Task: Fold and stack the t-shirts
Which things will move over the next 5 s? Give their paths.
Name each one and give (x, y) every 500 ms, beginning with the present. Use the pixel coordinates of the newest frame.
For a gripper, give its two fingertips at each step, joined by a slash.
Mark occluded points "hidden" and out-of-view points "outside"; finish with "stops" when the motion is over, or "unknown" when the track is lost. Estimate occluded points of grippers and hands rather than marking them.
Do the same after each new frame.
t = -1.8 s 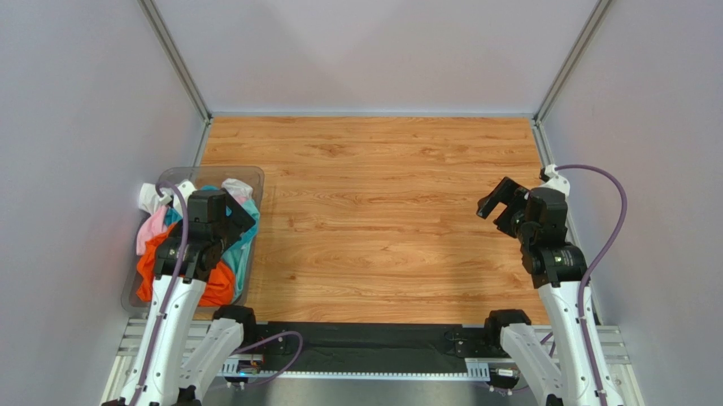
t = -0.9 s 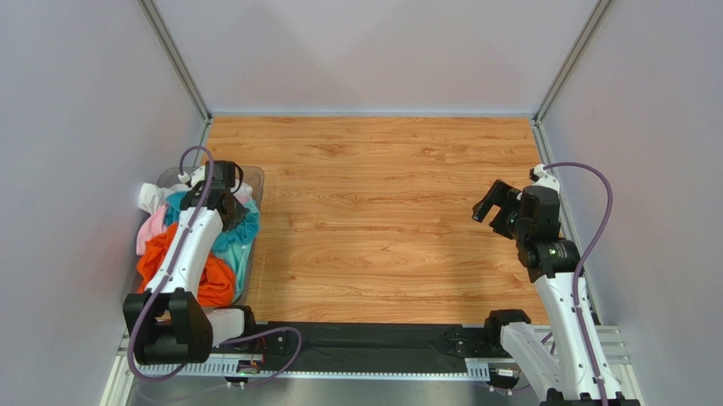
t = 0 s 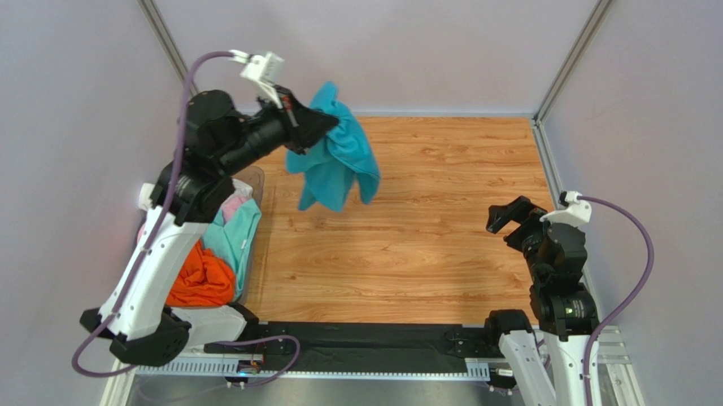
teal t-shirt: (336, 152) (414, 219) (396, 232) (387, 237) (387, 237) (387, 237) (387, 235) (392, 236) (394, 238) (395, 237) (387, 225)
robot's left gripper: (339, 118)/(339, 118) (361, 165)/(387, 176) (298, 221)/(330, 220) (303, 259)/(333, 255) (297, 252)/(326, 245) (289, 255)/(318, 246) (290, 249)/(319, 240) (298, 233)/(325, 222) (317, 227)/(330, 222) (328, 213)/(328, 213) (303, 170)/(303, 170)
robot's right gripper: (493, 206)/(525, 222) (501, 210)/(533, 227) (488, 222)/(518, 239) (436, 264)/(465, 271) (382, 312)/(410, 296) (386, 312)/(398, 307) (405, 293)/(405, 293) (446, 236)/(446, 236) (453, 231)/(453, 231) (454, 231)/(454, 231) (465, 198)/(465, 198)

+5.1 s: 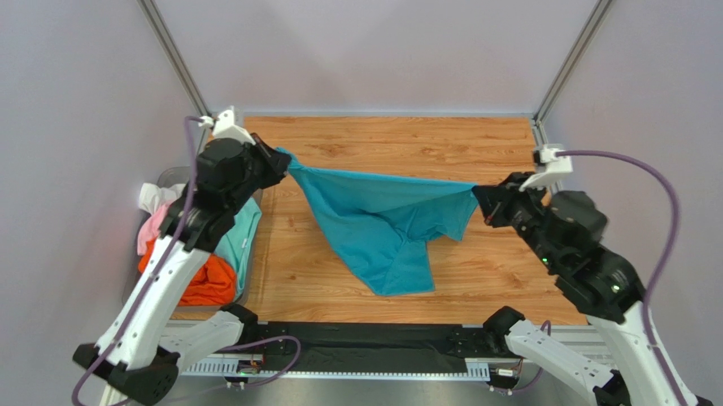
teal t-shirt: (383, 220) (364, 214) (370, 227) (368, 239) (365, 241) (365, 241) (366, 239) (377, 221) (387, 198) stops
robot's left gripper: (289, 156)/(289, 156) (217, 131)/(217, 131) (312, 90)/(312, 90) (323, 168)/(352, 166) (301, 195)/(331, 190) (297, 234)/(326, 228) (311, 223)/(339, 218) (328, 202)/(355, 197) (340, 181)/(365, 174) (317, 193)/(345, 186) (294, 272)/(324, 265)
robot's right gripper: (476, 186)/(476, 186) (540, 181)/(540, 181) (497, 125)/(497, 125) (460, 164)/(492, 167) (433, 215)/(464, 218) (429, 245)/(459, 250) (432, 222)/(462, 229) (443, 192)/(470, 202) (446, 168)/(472, 179) (467, 174)/(498, 186) (473, 222)/(504, 236)

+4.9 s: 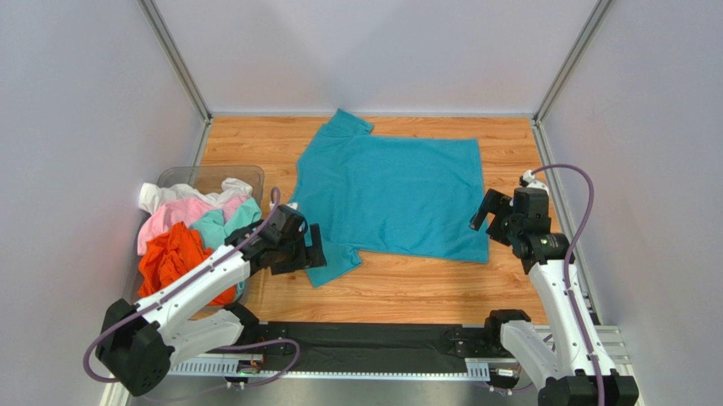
robot's left gripper: (295, 268)/(325, 262) (301, 284)/(325, 278) (316, 285)/(324, 283) (320, 283)/(320, 283) (313, 282)/(313, 282) (310, 286)/(310, 286) (310, 286)/(310, 286) (330, 242)/(330, 242) (332, 200)/(332, 200) (326, 177)/(326, 177) (324, 165)/(324, 165)
robot's right gripper: (473, 220)/(504, 234) (471, 231)/(501, 247) (473, 236)/(503, 253) (468, 248)/(496, 266) (475, 256)/(490, 267) (480, 258)/(481, 259) (477, 264)/(478, 265) (475, 251)/(477, 252) (477, 226)/(478, 227) (478, 211)/(479, 211) (479, 204)/(481, 206)

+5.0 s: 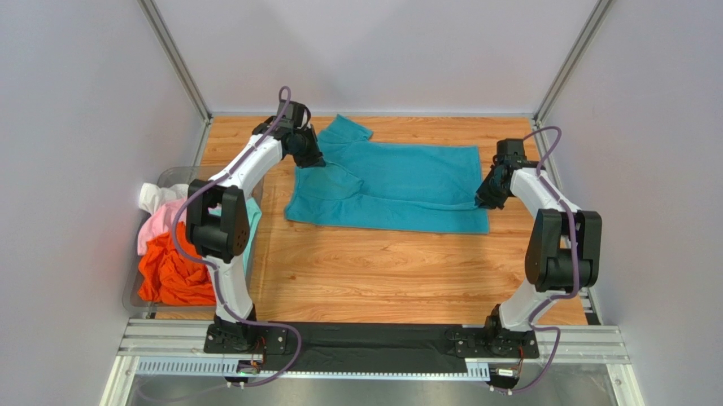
teal t-shirt: (385, 184) (385, 184) (385, 184) (381, 194) (378, 226) (376, 231) stops
robot's left gripper: (324, 164)/(324, 164) (309, 164)/(333, 153) (317, 191)/(341, 179) (312, 222)/(335, 209) (305, 261)/(331, 249) (296, 221)/(324, 209) (307, 154)/(333, 143) (311, 161)/(328, 154) (319, 158)/(320, 157) stops
robot's right gripper: (478, 204)/(481, 205) (470, 188)/(493, 205) (441, 203)/(467, 216) (442, 218)/(468, 232) (451, 252)/(477, 270) (461, 224)/(489, 241) (459, 224)/(489, 238) (458, 224)/(487, 238) (457, 225)/(487, 239) (459, 199)/(488, 212) (454, 169)/(477, 178)

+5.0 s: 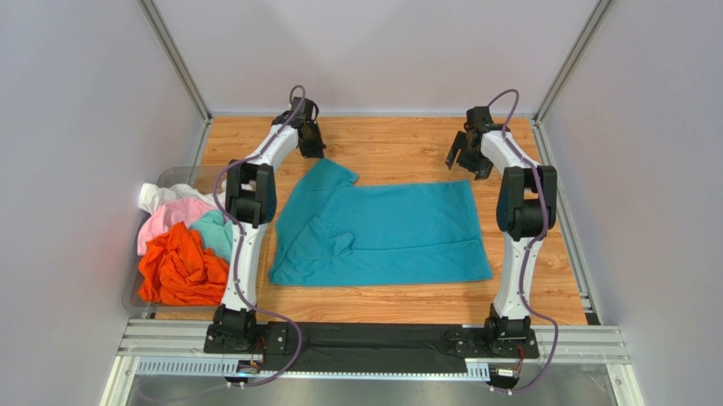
teal t-shirt: (376, 231) (376, 231) (376, 231) (376, 232) (377, 236) (379, 242) (380, 247) stops
robot's left gripper: (324, 157)/(324, 157) (325, 157)/(325, 157) (325, 157)/(325, 157) (321, 168)/(321, 168) (314, 184)/(314, 184) (304, 208)/(304, 208) (297, 224)/(297, 224) (297, 247)/(297, 247) (289, 277)/(309, 268) (298, 253)/(323, 242) (318, 249)/(343, 237)
robot's right gripper: (454, 168)/(477, 178) (463, 176)/(472, 179) (466, 178)/(466, 178) (470, 182)/(470, 182) (473, 193)/(473, 193) (475, 205)/(475, 205) (478, 209)/(478, 209) (479, 218)/(479, 218) (465, 238)/(495, 249) (446, 216)/(474, 227) (435, 229)/(462, 241)

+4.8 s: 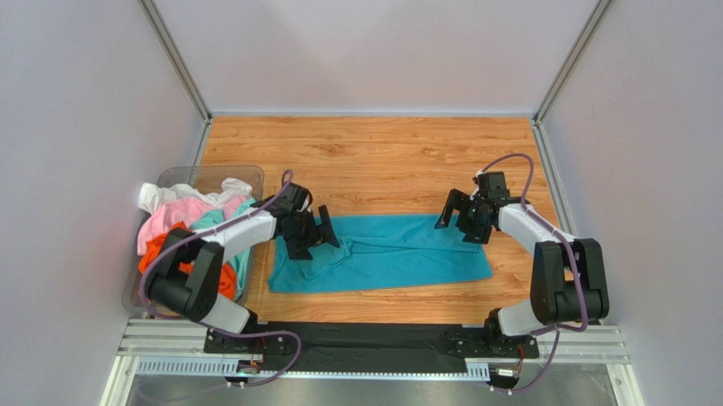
teal t-shirt: (378, 253) (392, 242) (386, 238) (382, 233) (383, 226) stops
robot's left gripper: (313, 256)/(338, 245) (339, 207)/(363, 196) (363, 172)/(386, 162) (374, 167)/(395, 156) (381, 161)/(400, 148) (363, 141)/(390, 136) (329, 274)/(357, 278) (329, 303)/(357, 305) (349, 309)/(356, 309) stops
robot's right gripper: (436, 226)/(463, 238) (420, 255)/(449, 263) (383, 293)/(411, 292) (362, 301)/(389, 296) (359, 284)/(387, 277) (391, 259)/(423, 255) (404, 298)/(434, 296) (402, 308)/(432, 308) (401, 304)/(430, 306) (405, 305)/(430, 308) (408, 309)/(423, 310)

